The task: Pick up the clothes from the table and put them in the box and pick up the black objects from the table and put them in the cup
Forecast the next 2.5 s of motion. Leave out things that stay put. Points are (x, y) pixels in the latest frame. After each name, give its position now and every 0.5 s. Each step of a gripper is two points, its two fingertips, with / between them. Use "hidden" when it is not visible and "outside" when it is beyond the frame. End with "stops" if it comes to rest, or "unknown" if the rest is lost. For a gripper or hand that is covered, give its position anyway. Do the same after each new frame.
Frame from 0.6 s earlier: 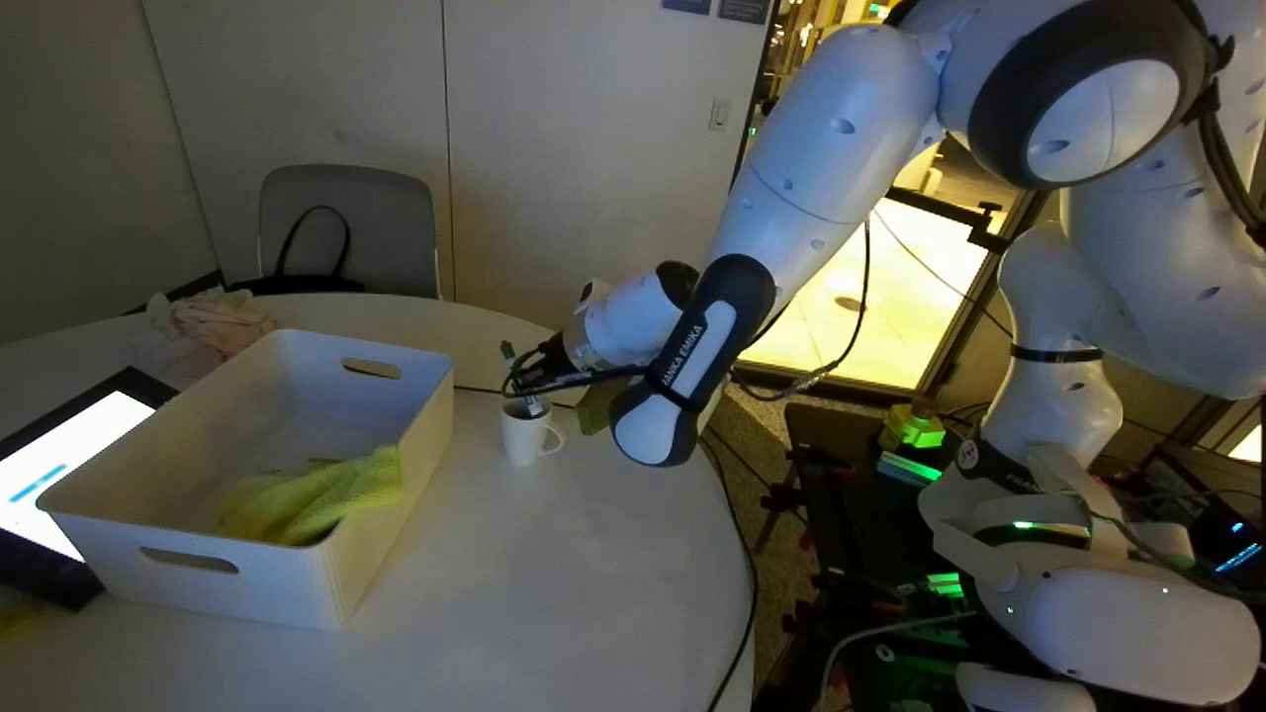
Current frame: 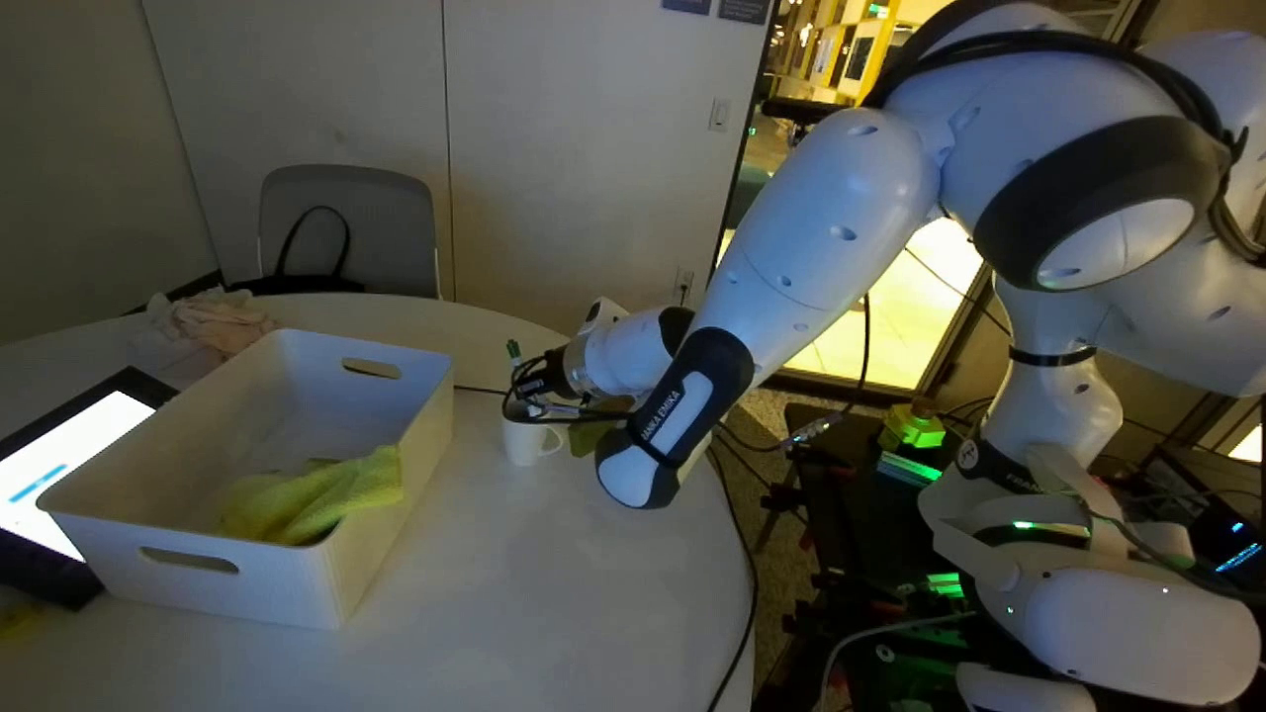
green-capped marker: (524, 382) (523, 390) (523, 398) stops
gripper: (527, 386)/(517, 390) (528, 382)/(517, 386) (530, 381)/(513, 387) (536, 368)/(491, 384) (525, 356)/(483, 388) (560, 327)/(533, 365)

